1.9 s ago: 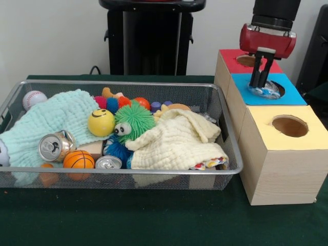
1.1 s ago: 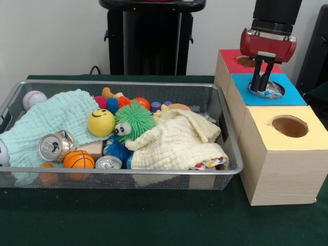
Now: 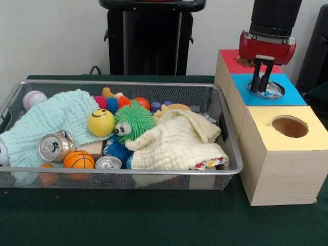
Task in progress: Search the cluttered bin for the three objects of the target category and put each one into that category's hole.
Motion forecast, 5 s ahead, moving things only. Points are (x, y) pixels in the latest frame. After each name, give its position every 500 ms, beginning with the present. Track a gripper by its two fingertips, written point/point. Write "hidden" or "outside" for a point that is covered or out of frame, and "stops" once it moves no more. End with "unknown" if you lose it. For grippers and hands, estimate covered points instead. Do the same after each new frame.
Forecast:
gripper: (255, 93)/(255, 93) (255, 94)/(255, 94) (256, 93)/(256, 93) (266, 103)/(266, 103) (263, 107)/(263, 107) (259, 101)/(259, 101) (258, 95)/(258, 95) (256, 93)/(256, 93) (258, 75)/(258, 75) (257, 59)/(257, 59) (210, 69)/(210, 69)

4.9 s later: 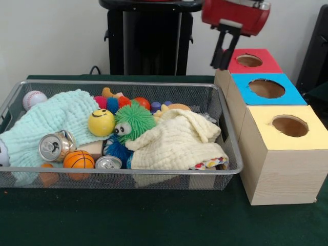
yellow smiley ball: (101, 123) (101, 123) (101, 123) (101, 123) (101, 123) (101, 123) (101, 123) (101, 123) (101, 123) (105, 124) (109, 124)
gripper: (215, 68)/(215, 68) (168, 79)/(168, 79) (163, 99)/(140, 90) (141, 103)/(120, 93) (105, 106)/(84, 94) (65, 106)/(45, 94) (44, 108)/(25, 96) (45, 129)/(27, 119) (58, 137)/(40, 129) (64, 140)/(54, 136) (62, 139)/(62, 139)

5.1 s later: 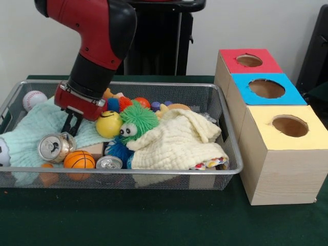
yellow smiley ball: (109, 125) (99, 125) (102, 123) (104, 123) (104, 123) (104, 123) (104, 123) (104, 123) (104, 123) (104, 122) (106, 121)
gripper: (63, 139)/(63, 139) (71, 130)/(71, 130) (101, 111)/(101, 111) (109, 107)/(109, 107) (92, 108)/(85, 105) (82, 112)/(63, 102) (68, 125)/(50, 116) (58, 137)/(40, 129) (57, 147)/(40, 139) (43, 150)/(42, 150) (51, 148)/(51, 148)

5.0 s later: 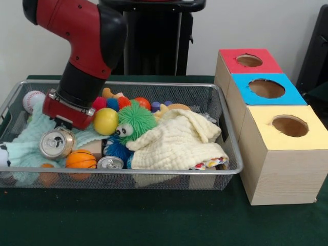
crushed gold can: (57, 143) (45, 156) (43, 161) stops
mint green cloth: (53, 133) (66, 130) (83, 126) (124, 116) (146, 101) (150, 97) (147, 103) (145, 102) stops
yellow smiley ball: (106, 121) (122, 112) (118, 105) hidden hidden hidden hidden hidden hidden hidden hidden
green spiky toy with eyes: (136, 122) (142, 123) (137, 123) (144, 121) (150, 119) (148, 119) stops
small soccer ball: (1, 156) (9, 152) (14, 146) stops
orange toy brick: (48, 169) (51, 162) (52, 156) stops
gripper: (51, 148)/(51, 148) (78, 132)/(78, 132) (107, 120)/(107, 120) (142, 106)/(142, 106) (168, 97)/(168, 97) (164, 104)/(164, 104) (158, 117)/(158, 117) (166, 120)/(157, 117) (172, 121)/(156, 115) (181, 95)/(165, 88) (190, 76)/(174, 69)

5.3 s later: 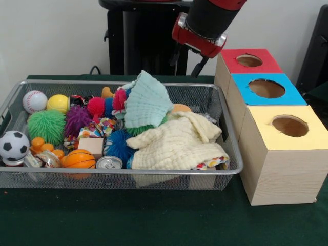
crushed gold can: (43, 160) (43, 160) (43, 160) (43, 160) (43, 160) (43, 161) (38, 162) (35, 162) (21, 161) (10, 161) (8, 161)
small soccer ball: (14, 146) (14, 146) (14, 146) (14, 146) (14, 146) (14, 146) (15, 144) (15, 143) (8, 137) (10, 134) (14, 135)
orange toy brick: (52, 156) (52, 156) (52, 156) (52, 156) (52, 156) (51, 156) (51, 160) (50, 161) (43, 159) (49, 154) (54, 152)
gripper: (188, 74)/(172, 66) (180, 76)/(163, 65) (159, 84)/(141, 71) (113, 114)/(95, 102) (87, 134)/(70, 123) (69, 146)/(52, 135) (59, 158)/(42, 147) (56, 161)/(38, 150) (42, 162)/(23, 154) (58, 153)/(40, 145) (72, 149)/(56, 141)

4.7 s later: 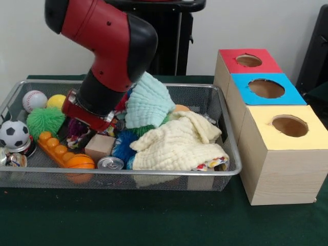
orange toy brick: (56, 151) (52, 153) (53, 152) (53, 152) (53, 152) (53, 152) (53, 152) (53, 152) (52, 153) (49, 155) (49, 155)
wooden cube: (99, 148) (92, 150) (98, 148) (101, 146) (92, 147) (90, 148) stops
purple spiky ball: (79, 122) (77, 122) (79, 123) (81, 119) (80, 121) (80, 121) (79, 121) (75, 125) (73, 131) (72, 129) (75, 118)
gripper: (74, 147)/(57, 139) (65, 153)/(49, 145) (73, 151)/(56, 144) (89, 135)/(72, 127) (94, 121)/(78, 113) (90, 120)/(74, 111) (79, 120)/(64, 110) (67, 129)/(53, 118) (60, 147)/(46, 136) (54, 141)/(40, 129) (54, 101)/(42, 86)

